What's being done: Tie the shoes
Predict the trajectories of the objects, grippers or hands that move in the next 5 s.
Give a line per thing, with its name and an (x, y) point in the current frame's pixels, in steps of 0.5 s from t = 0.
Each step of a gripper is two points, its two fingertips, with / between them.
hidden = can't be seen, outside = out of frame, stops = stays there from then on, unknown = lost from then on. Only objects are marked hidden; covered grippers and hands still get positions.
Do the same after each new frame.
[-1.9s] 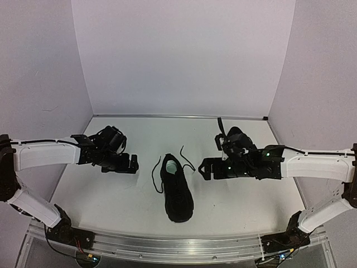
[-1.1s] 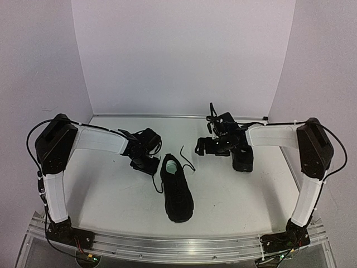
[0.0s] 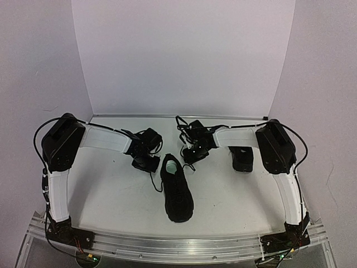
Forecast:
black shoe: (177, 190) (177, 190) (174, 189) (170, 188) stops
black shoelace end: (152, 178) (154, 179) (159, 182) (157, 180) (149, 162) (150, 160) (147, 162) (148, 166) (147, 171) (141, 176) (140, 178)
black shoelace end: (189, 162) (195, 173) (191, 181) (195, 178) (205, 156) (190, 144) (160, 150) (154, 165) (150, 175) stops
left gripper: (153, 172)/(156, 170) (153, 172)/(155, 170) (161, 173)/(162, 172) (160, 170)/(161, 168) (152, 152)/(152, 150) (152, 152)/(152, 150) (150, 159)/(150, 156) (151, 163)/(150, 161) (148, 168)/(148, 167) (141, 175)/(140, 173) (137, 177)/(137, 176)
right gripper: (187, 162)/(186, 160) (198, 176)/(196, 174) (190, 182)/(190, 180) (195, 173)/(194, 171) (209, 135)/(209, 133) (183, 123)/(183, 121) (149, 135)/(149, 132) (155, 140)/(154, 137) (158, 150)/(157, 146) (158, 166)/(156, 163) (161, 174)/(159, 171)

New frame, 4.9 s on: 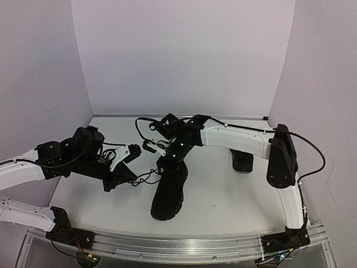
black shoe: (170, 188) (170, 188) (170, 188) (170, 188) (172, 189) (173, 190) (174, 191) (176, 192) stops
black shoelace end: (140, 178) (138, 177) (138, 175) (145, 172) (149, 170) (147, 170) (156, 170) (164, 173) (169, 181) (176, 188) (180, 190)
black shoelace end: (150, 175) (150, 176) (153, 178) (158, 181) (160, 182) (161, 182) (161, 182) (162, 184) (163, 187) stops
left gripper: (137, 179)/(137, 177) (136, 174)/(136, 172) (137, 169)/(137, 168) (147, 165)/(147, 164) (153, 161)/(153, 159) (148, 160)/(148, 158) (160, 161)/(160, 160) (168, 167)/(168, 165) (173, 180)/(173, 179) (178, 193)/(178, 192) (182, 196)/(182, 194)
right gripper: (160, 174)/(158, 170) (163, 175)/(160, 172) (166, 176)/(164, 173) (172, 175)/(169, 172) (176, 173)/(174, 171) (175, 174)/(173, 172) (177, 174)/(176, 172) (182, 175)/(180, 173) (184, 176)/(183, 174) (187, 176)/(186, 173) (189, 174)/(188, 170)

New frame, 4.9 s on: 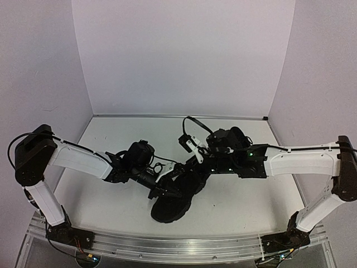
black shoelace end: (180, 190) (181, 190) (181, 190) (181, 190) (182, 190) (188, 190) (192, 188) (191, 186) (190, 184) (193, 179) (204, 174)
black shoelace end: (165, 189) (165, 189) (165, 189) (165, 189) (165, 189) (165, 189) (164, 189) (163, 189) (161, 188) (160, 185) (153, 174)
left gripper: (182, 196)/(182, 194) (182, 195)/(182, 193) (181, 194)/(181, 192) (181, 194)/(181, 193) (181, 195)/(181, 192) (176, 185)/(174, 177) (161, 172)/(160, 165) (151, 183)/(154, 180) (152, 199)/(156, 196) (155, 194)/(157, 191) (137, 175)/(138, 173)
right gripper: (189, 173)/(188, 169) (187, 183)/(186, 177) (187, 188)/(186, 181) (188, 188)/(187, 181) (186, 189)/(185, 184) (195, 188)/(194, 186) (200, 187)/(200, 185) (197, 183)/(197, 181) (195, 179)/(195, 176) (199, 172)/(199, 170) (223, 169)/(223, 167)

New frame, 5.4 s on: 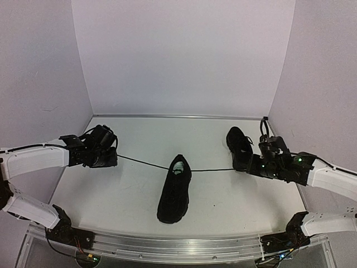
black shoelace end: (214, 170) (220, 179) (221, 185) (220, 185) (219, 186) (214, 195) stops
black shoelace end: (145, 163) (140, 169) (138, 173) (138, 173) (140, 174) (145, 183) (145, 183) (145, 183) (145, 183) (147, 181) (152, 178)
left gripper: (115, 160)/(116, 158) (109, 167)/(110, 166) (105, 174)/(106, 172) (106, 173)/(107, 172) (107, 172)/(108, 169) (115, 174)/(119, 168) (141, 181)/(145, 172) (156, 187)/(153, 177) (162, 185)/(160, 178) (163, 181)/(163, 178) (165, 172)/(164, 170)
right gripper: (247, 170)/(247, 168) (257, 183)/(257, 181) (258, 193)/(258, 191) (257, 192)/(257, 189) (255, 189)/(255, 185) (246, 181)/(245, 173) (229, 174)/(226, 167) (223, 171)/(221, 167) (223, 172)/(221, 168) (222, 174)/(221, 170) (225, 179)/(222, 174)

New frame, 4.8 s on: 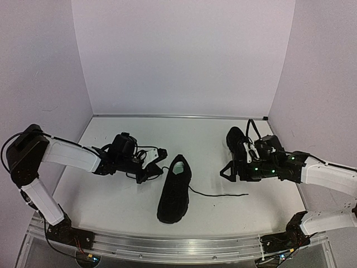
black shoelace end: (214, 195) (214, 195) (212, 194) (207, 193) (203, 193) (203, 195) (203, 174) (164, 142) (158, 159) (154, 170) (154, 171)
black shoelace end: (150, 178) (155, 179) (157, 180) stops
left gripper: (163, 173)/(163, 171) (167, 170)/(166, 168) stops
right gripper: (222, 176)/(220, 171) (230, 185)/(227, 180) (231, 188)/(226, 185) (220, 185)/(216, 182) (211, 183)/(208, 181) (211, 187)/(209, 186) (204, 156)/(203, 155) (152, 120)/(152, 118) (151, 134)/(150, 132) (160, 146)/(159, 143) (169, 168)/(168, 164)

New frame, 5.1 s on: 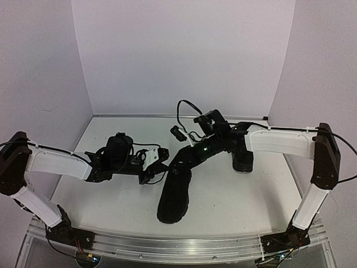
black shoelace end: (154, 171) (154, 171) (154, 173) (154, 173) (154, 173) (154, 173) (153, 168) (151, 157) (154, 166) (175, 179) (193, 186)
left gripper: (170, 169)/(169, 167) (171, 167)/(170, 166) (160, 172)/(160, 165) (139, 169)/(144, 168) (136, 172)/(140, 172) (136, 173)/(138, 173) (135, 164)/(136, 162) (133, 150)/(133, 148) (137, 166)/(137, 164) (181, 201)/(182, 199) (206, 206)/(207, 204)
right gripper: (170, 171)/(168, 167) (170, 170)/(169, 167) (169, 170)/(169, 167) (170, 169)/(169, 167) (170, 169)/(169, 167) (170, 168)/(170, 166) (171, 167)/(170, 165) (172, 165)/(171, 163) (172, 166)/(172, 163) (173, 161)/(173, 158) (173, 162)/(173, 159)

